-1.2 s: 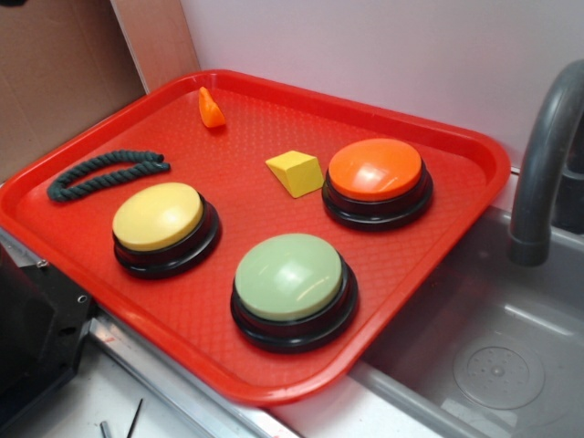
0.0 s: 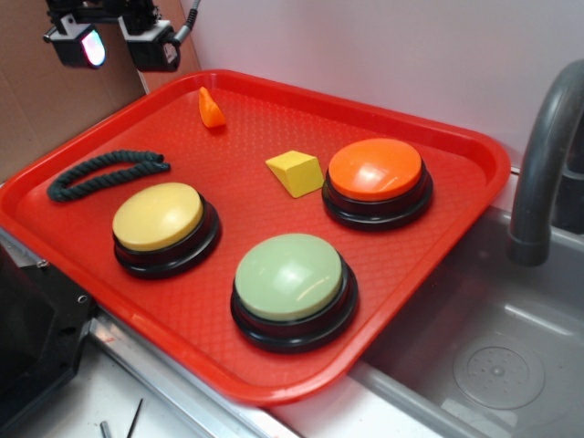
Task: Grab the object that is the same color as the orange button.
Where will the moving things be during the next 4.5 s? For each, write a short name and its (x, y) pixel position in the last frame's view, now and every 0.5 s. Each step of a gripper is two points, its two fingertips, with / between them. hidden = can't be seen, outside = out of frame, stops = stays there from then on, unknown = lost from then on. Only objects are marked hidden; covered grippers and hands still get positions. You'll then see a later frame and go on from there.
orange wedge-shaped toy: (211, 109) (211, 109) (211, 109) (211, 109) (211, 109) (211, 109) (211, 109) (202, 110) (131, 50) hidden
robot's right gripper: (103, 64)/(164, 67) (106, 64)/(167, 66) (185, 88)/(248, 88) (180, 110)/(241, 103) (184, 111)/(243, 94) (188, 121)/(246, 108) (191, 131)/(238, 123) (203, 131)/(232, 128) (134, 69)/(164, 66) (133, 1)/(160, 4)

